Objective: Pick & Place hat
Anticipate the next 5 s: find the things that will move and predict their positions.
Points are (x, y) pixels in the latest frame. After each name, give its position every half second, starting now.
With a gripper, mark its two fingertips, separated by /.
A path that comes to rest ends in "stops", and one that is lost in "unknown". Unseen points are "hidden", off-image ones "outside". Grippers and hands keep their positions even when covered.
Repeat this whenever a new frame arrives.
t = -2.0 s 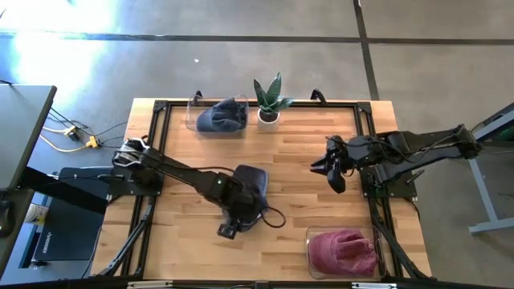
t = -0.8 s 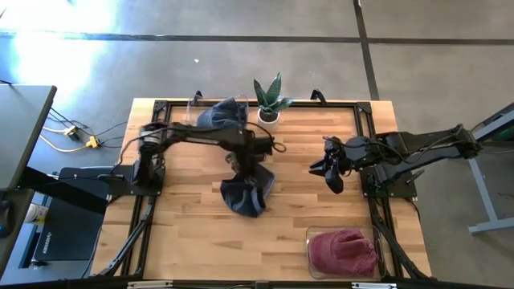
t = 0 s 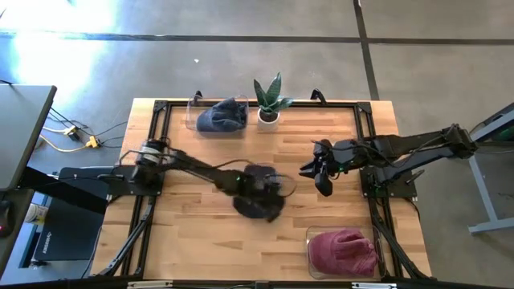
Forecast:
blue baseball cap: (258, 192) (270, 192) (273, 192) (274, 185) (275, 179) (276, 179) (275, 179) (277, 179) (282, 176) (287, 175) (287, 174)
robot's left gripper: (273, 203)/(273, 203) (270, 205)/(270, 205) (274, 205)/(274, 205) (259, 206)/(259, 206) (279, 186)/(279, 187) (280, 192)/(280, 192) (273, 195)/(273, 195) (280, 197)/(280, 197) (282, 190)/(282, 190) (256, 190)/(257, 191) (258, 193)/(270, 203)
robot's right gripper: (299, 174)/(300, 170) (303, 181)/(304, 177) (283, 176)/(283, 176) (290, 177)/(290, 177) (296, 176)/(296, 176) (296, 177)/(298, 170) (288, 174)/(288, 173) (297, 176)/(297, 176) (301, 177)/(302, 177) (307, 176)/(307, 176) (305, 176)/(306, 175)

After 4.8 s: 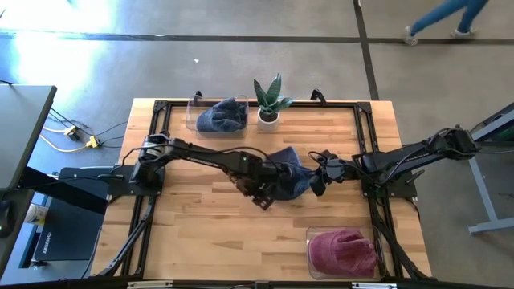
blue baseball cap: (288, 174) (287, 175) (286, 175) (280, 175) (268, 180) (260, 187) (259, 185) (255, 181) (240, 160) (223, 103) (222, 97)
robot's left gripper: (251, 196)/(259, 202) (261, 184)/(274, 194) (263, 183)/(268, 187) (258, 184)/(260, 185) (244, 189)/(245, 198) (240, 182)/(244, 191) (216, 179)/(222, 186) (204, 181)/(209, 189) (191, 173)/(196, 181) (188, 155)/(194, 163) (187, 142)/(194, 148)
robot's right gripper: (305, 175)/(306, 175) (305, 176)/(306, 176) (306, 178)/(306, 178) (305, 178)/(305, 177) (297, 179)/(297, 178) (293, 189)/(295, 182) (272, 207)/(270, 197) (262, 205)/(259, 197) (235, 177)/(235, 175) (211, 99)/(211, 98) (211, 83)/(211, 83)

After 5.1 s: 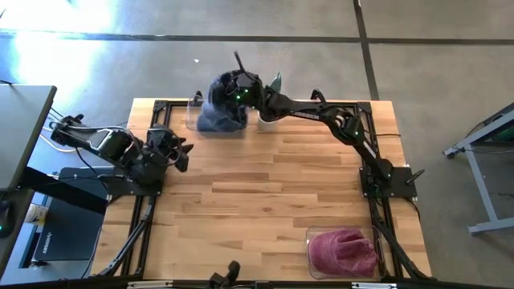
blue baseball cap: (223, 98) (215, 107) (219, 111) (221, 113) (222, 112) (223, 114) (224, 116) (224, 118) stops
robot's left gripper: (187, 139)/(194, 145) (181, 127)/(189, 132) (177, 117)/(185, 123) (187, 118)/(194, 123) (207, 120)/(212, 124) (225, 122)/(226, 123) (223, 122)/(223, 122) (218, 86)/(218, 86) (238, 107)/(238, 107) (231, 101)/(231, 101) (227, 133)/(227, 133)
robot's right gripper: (212, 85)/(212, 85) (212, 100)/(213, 100) (214, 97)/(214, 97) (226, 109)/(228, 109) (237, 102)/(242, 99) (236, 96)/(240, 92) (239, 90)/(243, 86) (250, 96)/(254, 91) stops

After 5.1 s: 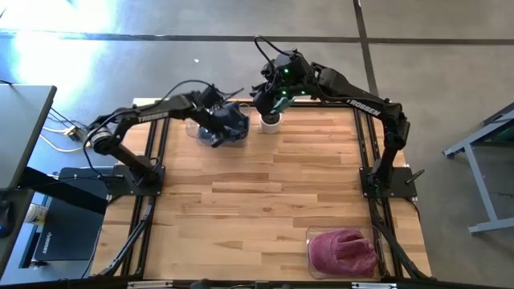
robot's left gripper: (229, 136)/(229, 136) (231, 133)/(231, 133) (220, 116)/(220, 116) (218, 113)/(218, 113) (208, 111)/(208, 111) (207, 130)/(207, 130) (208, 136)/(208, 136) (194, 134)/(194, 134) (187, 135)/(187, 135) (181, 134)/(181, 134) (192, 148)/(192, 148)
robot's right gripper: (252, 94)/(256, 89) (249, 96)/(253, 91) (260, 96)/(265, 91) (279, 125)/(282, 118) (320, 152)/(320, 146) (319, 152)/(319, 151) (313, 163)/(313, 163) (313, 160)/(313, 160) (318, 161)/(318, 161) (328, 156)/(328, 155) (328, 156)/(327, 156)

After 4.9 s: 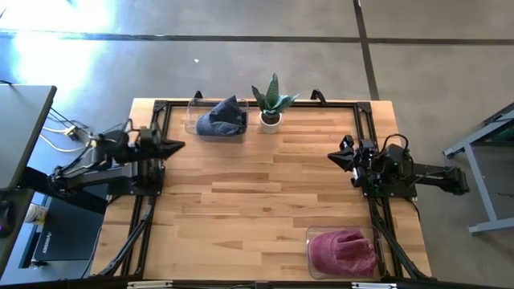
robot's left gripper: (185, 143)/(185, 143) (193, 159)/(193, 159) (202, 152)/(202, 152) (205, 164)/(205, 164) stops
robot's right gripper: (328, 156)/(327, 156) (327, 156)/(327, 156) (327, 156)/(327, 156) (326, 156)/(326, 156) (326, 156)/(326, 156) (326, 156)/(326, 156) (323, 168)/(323, 167) stops

